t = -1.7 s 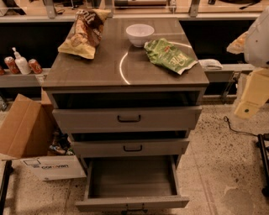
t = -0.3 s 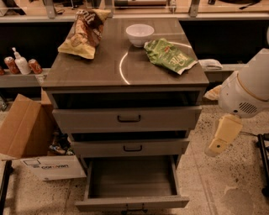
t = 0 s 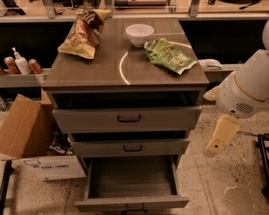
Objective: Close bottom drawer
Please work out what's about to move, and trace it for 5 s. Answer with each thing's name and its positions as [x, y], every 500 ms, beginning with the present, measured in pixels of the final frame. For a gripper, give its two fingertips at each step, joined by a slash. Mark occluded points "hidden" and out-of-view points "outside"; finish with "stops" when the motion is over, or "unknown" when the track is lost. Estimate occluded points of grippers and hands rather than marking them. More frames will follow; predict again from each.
robot gripper with yellow fingers: [207, 156]/[206, 148] [189, 171]/[186, 164] [175, 184]/[173, 178] [172, 185]/[170, 179] [171, 190]/[168, 184] [169, 195]/[167, 190] [166, 199]/[164, 195] [165, 204]/[163, 199] [167, 210]/[165, 205] [167, 213]/[165, 212] [167, 213]/[164, 213]

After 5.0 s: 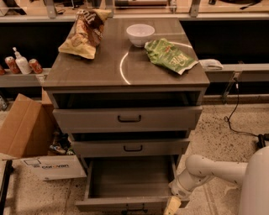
grey drawer with black handle: [132, 185] [132, 185] [132, 185] [132, 185] [132, 185] [132, 182] [132, 179] [132, 176] [131, 173] [131, 170] [131, 167]
robot gripper with yellow fingers: [167, 213]/[164, 213] [164, 213]/[162, 213] [163, 213]/[161, 213] [162, 213]/[160, 213] [162, 213]/[160, 213] [160, 213]/[158, 213] [159, 212]/[157, 209] [158, 206]/[156, 202] [156, 198]/[156, 194] [155, 190]/[155, 185] [153, 184]/[153, 179]

